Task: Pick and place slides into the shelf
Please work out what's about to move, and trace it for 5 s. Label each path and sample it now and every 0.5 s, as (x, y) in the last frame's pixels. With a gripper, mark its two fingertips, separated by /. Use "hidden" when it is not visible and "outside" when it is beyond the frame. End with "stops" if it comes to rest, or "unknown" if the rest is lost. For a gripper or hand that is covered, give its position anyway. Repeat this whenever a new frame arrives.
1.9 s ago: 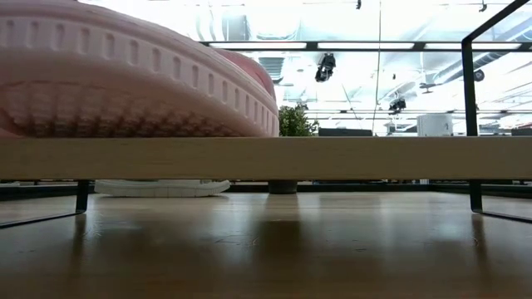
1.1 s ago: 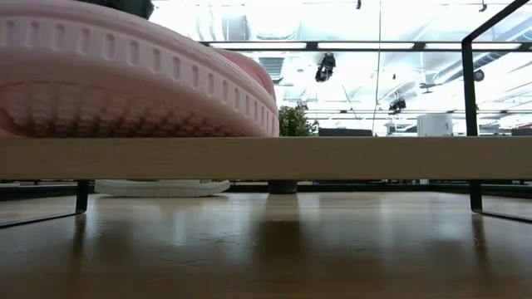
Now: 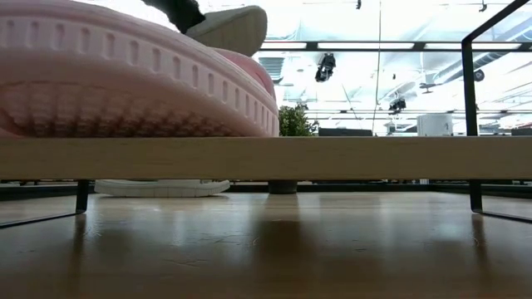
white slide sandal: (218, 35) (235, 18) (253, 15) (254, 9) (254, 1) (252, 0) (255, 0) (270, 1) (284, 2) hidden hidden
robot's left gripper: (216, 28)/(216, 28) (238, 7)/(238, 7) (257, 5)/(257, 5) outside outside outside outside outside outside outside outside
robot's right gripper: outside outside outside/(312, 7) outside/(313, 13) outside/(313, 14) (306, 2)/(307, 5) (308, 4)/(309, 6) (318, 1)/(319, 3) outside outside outside

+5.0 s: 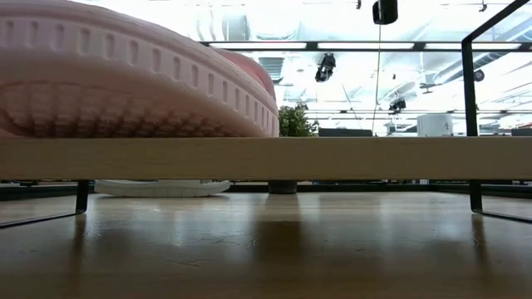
robot's right gripper: outside outside (328, 13)/(329, 16) (328, 19)/(329, 21) (330, 20)/(331, 23) (330, 21)/(330, 24) (330, 21)/(330, 24) (330, 24)/(330, 27) (330, 22)/(331, 24) (331, 17)/(331, 20) outside/(329, 1)

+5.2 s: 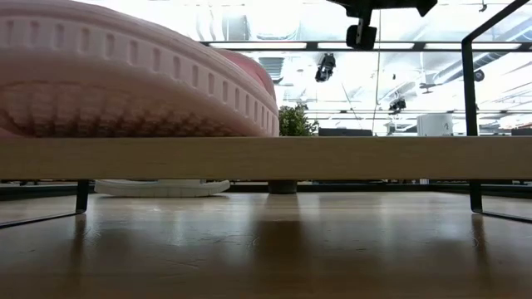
white slide sandal: hidden (314, 1) (314, 1) (308, 1) (299, 1) (282, 2) (283, 1) (284, 1) (283, 0) hidden (312, 3)
robot's right gripper: outside (317, 9)/(317, 12) (314, 12)/(315, 15) (313, 13)/(313, 17) (300, 11)/(300, 15) (285, 16)/(285, 19) (282, 8)/(282, 11) (283, 9)/(283, 12) outside (285, 1)/(287, 29) outside

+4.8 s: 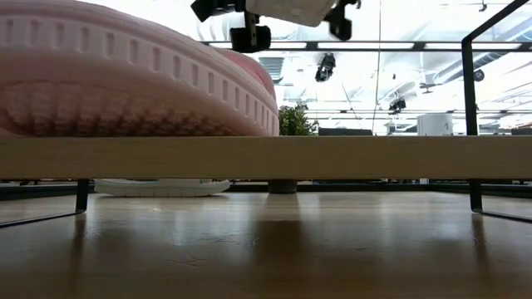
white slide sandal: (293, 2) (341, 4) (385, 29) (403, 38) (402, 77) (404, 84) (400, 82) (401, 81) stops
robot's left gripper: outside outside (335, 8)/(335, 8) (336, 6)/(336, 6) (329, 42)/(329, 42) (312, 81)/(312, 81) (307, 97)/(307, 68) (294, 126)/(296, 72) (269, 134)/(271, 86) (272, 71)/(270, 26) outside
robot's right gripper: outside/(301, 19) outside outside outside stops

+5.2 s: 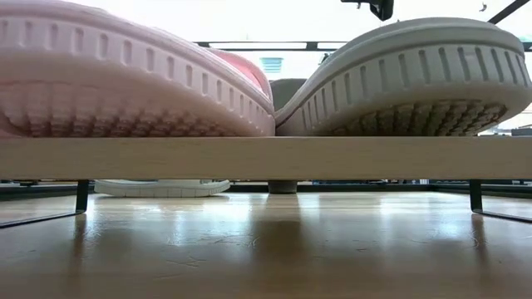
white slide sandal: (162, 179) (162, 179) (162, 179) (162, 179) (162, 179) (162, 179) (162, 179) (162, 179) (162, 179) (162, 173) (162, 164)
robot's left gripper: outside outside outside outside (160, 45)/(154, 47) (155, 105)/(140, 118) (169, 131)/(154, 149) (170, 145)/(155, 161) (178, 159)/(162, 176) (194, 158)/(183, 174) (196, 151)/(196, 152)
robot's right gripper: outside outside outside/(301, 2) outside/(254, 7) outside outside outside outside outside outside outside

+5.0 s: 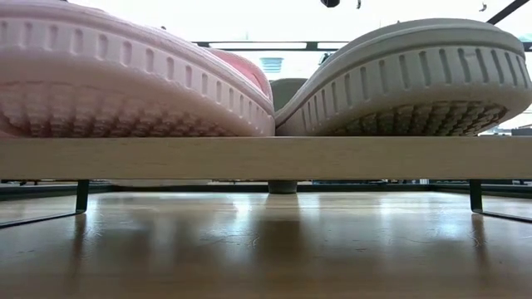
white slide sandal: (162, 164) hidden hidden (221, 32) (226, 29) (234, 24) (238, 21) (237, 19) (243, 13) (261, 8) (297, 8)
robot's left gripper: (196, 151)/(196, 152) (183, 124)/(183, 124) (197, 65)/(197, 65) (225, 26)/(225, 26) (235, 8)/(235, 8) outside outside outside outside outside outside
robot's right gripper: outside outside outside outside/(284, 15) (279, 2)/(287, 25) (277, 7)/(286, 30) (281, 17)/(285, 27) (284, 24)/(284, 26) (286, 16)/(287, 17) (301, 5)/(301, 6) outside

